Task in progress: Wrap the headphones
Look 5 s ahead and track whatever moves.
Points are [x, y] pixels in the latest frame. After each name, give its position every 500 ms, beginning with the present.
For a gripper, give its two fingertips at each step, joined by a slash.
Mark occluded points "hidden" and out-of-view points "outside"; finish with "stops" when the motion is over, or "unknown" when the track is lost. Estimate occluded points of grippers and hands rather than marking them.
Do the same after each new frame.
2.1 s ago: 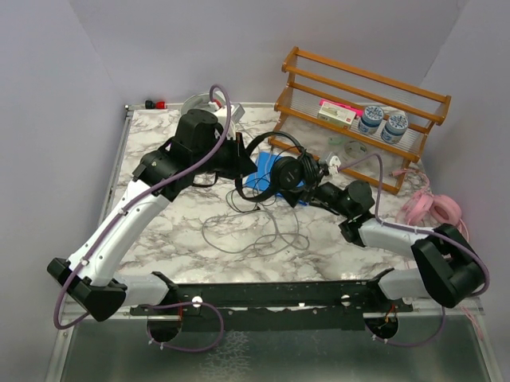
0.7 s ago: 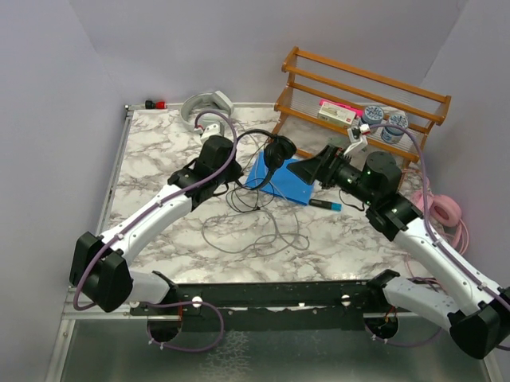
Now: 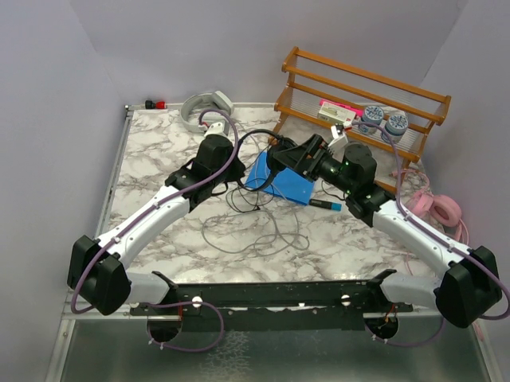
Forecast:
black wired headphones: [264, 158] [263, 158] [264, 158] [261, 155] [254, 145] [253, 144] [251, 146] [250, 141] [235, 124] [226, 123] [224, 135]
robot's left gripper: [244, 167]/[244, 167] [245, 168]/[245, 168] [242, 168]/[243, 168] [236, 167]/[237, 167] [231, 157]/[232, 156] [231, 160]/[231, 159] [229, 162]/[230, 161] [228, 157]/[229, 157] [210, 140]/[211, 140] [190, 133]/[191, 132] [185, 142]/[186, 142]
robot's right gripper: [275, 155]/[286, 163] [273, 152]/[286, 161] [270, 156]/[280, 163] [277, 157]/[290, 162] [283, 193]/[297, 183] [263, 180]/[275, 164] [242, 180]/[251, 168] [239, 183]/[239, 183] [227, 225]/[227, 225] [231, 221]/[231, 221] [232, 198]/[232, 198]

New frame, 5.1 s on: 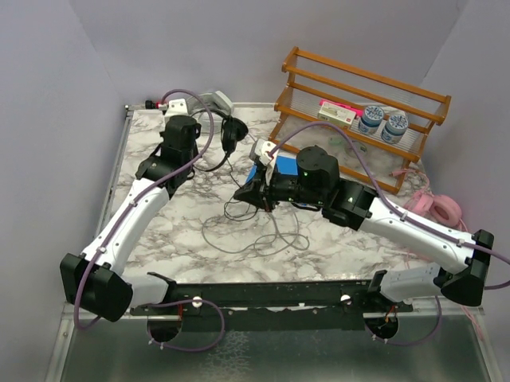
black wired headphones: [223, 138] [237, 171] [245, 192] [254, 196] [257, 189] [248, 177] [249, 178] [251, 185] [252, 193] [252, 204] [252, 208]
robot's left gripper: [186, 145]/[186, 145] [202, 165]/[203, 165] [215, 179]/[216, 180] [226, 185]/[227, 185] [236, 178]/[236, 179] [214, 174]/[215, 174] [218, 168]/[218, 169] [220, 171]/[221, 171] [222, 178]/[223, 179] [224, 186]/[225, 187] [225, 190]/[226, 190]
robot's right gripper: [234, 195]/[234, 194] [244, 165]/[244, 165] [262, 148]/[263, 148] [280, 163]/[280, 162] [282, 162]/[282, 161] [284, 167]/[296, 154] [270, 160]/[283, 146] [255, 164]/[259, 159] [259, 164]/[259, 163] [261, 170]/[261, 170] [261, 173]/[261, 172]

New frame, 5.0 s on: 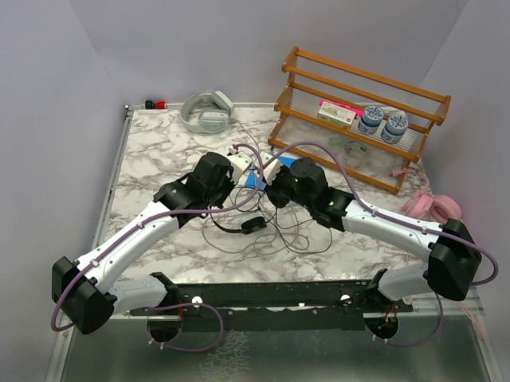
black wired headphones: [252, 208] [251, 210] [251, 209] [251, 211] [246, 215] [248, 213] [248, 206] [255, 207] [259, 194] [252, 181] [243, 168]
robot's left gripper: [225, 190]/[226, 191] [223, 195]/[223, 195] [222, 192]/[222, 193] [225, 197]/[226, 198] [216, 196]/[216, 196] [219, 197]/[219, 197] [226, 183]/[226, 183] [228, 180]/[228, 180] [234, 172]/[235, 172] [219, 172]/[220, 172] [207, 165]/[208, 165]
robot's right gripper: [261, 174]/[261, 173] [258, 177]/[259, 177] [257, 175]/[258, 175] [257, 174]/[257, 173] [256, 187]/[256, 186] [257, 186]/[257, 185] [250, 175]/[251, 174] [246, 182]/[252, 173] [249, 199]/[268, 170] [282, 179]/[306, 159] [280, 196]/[297, 183]

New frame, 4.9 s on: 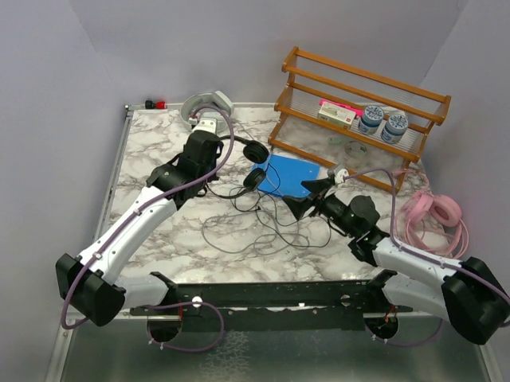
black wired headphones: [242, 168] [246, 167] [249, 169] [254, 176] [261, 184] [265, 187] [272, 171] [263, 144] [252, 142] [243, 160] [245, 173]
robot's left gripper: [207, 166]/[208, 166] [210, 163]/[211, 163] [213, 165]/[214, 165] [224, 174]/[225, 174] [235, 180]/[236, 181] [242, 180]/[243, 180] [252, 169]/[253, 169] [242, 146]/[243, 146] [212, 137]/[213, 137] [204, 151]/[205, 152] [207, 162]/[208, 162]
robot's right gripper: [283, 195]/[301, 181] [273, 182]/[288, 170] [282, 166]/[282, 166] [284, 145]/[285, 144] [273, 141]/[275, 138] [280, 144]/[283, 140] [265, 167]/[266, 164] [250, 207]/[250, 207] [254, 199]/[254, 199] [252, 173]/[253, 172] [265, 157]/[266, 156]

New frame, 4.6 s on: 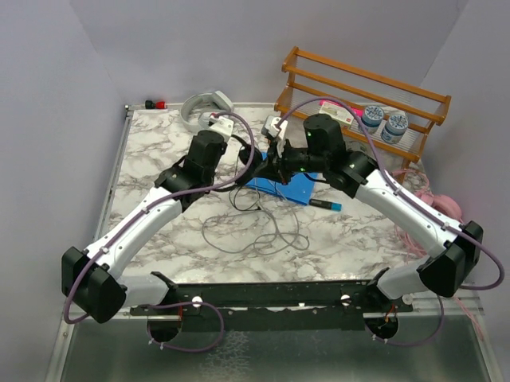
black wired headphones: [241, 163] [246, 175] [252, 188] [264, 180] [274, 166] [265, 154] [247, 149] [242, 160] [247, 173] [251, 191] [255, 192]
robot's left gripper: [201, 153]/[202, 153] [210, 162]/[211, 163] [225, 171]/[226, 171] [241, 174]/[241, 175] [251, 167]/[252, 167] [239, 155]/[240, 155] [209, 146]/[209, 146] [193, 155]/[194, 155] [212, 160]/[213, 160] [213, 171]/[214, 172] [225, 180]/[226, 181]
robot's right gripper: [254, 173]/[254, 173] [266, 152]/[266, 152] [278, 147]/[278, 147] [266, 161]/[266, 161] [257, 190]/[258, 189] [255, 211]/[255, 210] [249, 192]/[249, 191] [250, 178]/[250, 177] [272, 159]/[273, 159] [274, 147]/[275, 147] [290, 165]/[292, 163]

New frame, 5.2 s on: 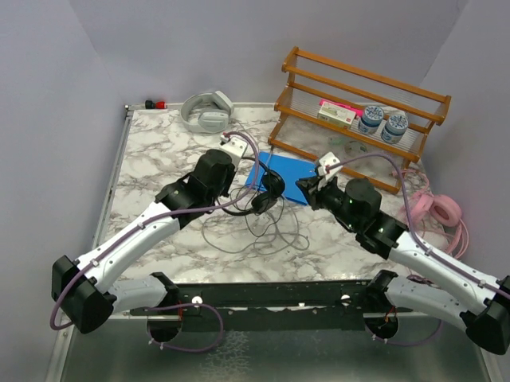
black wired headphones: [257, 189] [262, 169] [263, 169] [266, 169] [269, 170] [272, 170] [278, 168] [277, 145] [248, 113] [230, 123] [237, 158]
robot's left gripper: [224, 175]/[225, 175] [229, 165]/[230, 165] [229, 164]/[230, 164] [235, 166]/[235, 166] [239, 165]/[239, 166] [243, 165]/[244, 166] [253, 163]/[254, 163] [250, 154]/[251, 154] [221, 117]/[222, 117] [181, 127]/[182, 127] [204, 159]/[204, 160]
robot's right gripper: [296, 181]/[298, 179] [276, 208]/[291, 189] [271, 210]/[285, 190] [272, 196]/[289, 181] [262, 183]/[274, 172] [272, 168]/[272, 168] [275, 180]/[276, 180] [268, 187]/[268, 187] [252, 211]/[252, 211] [254, 183]/[255, 183] [265, 154]/[265, 153]

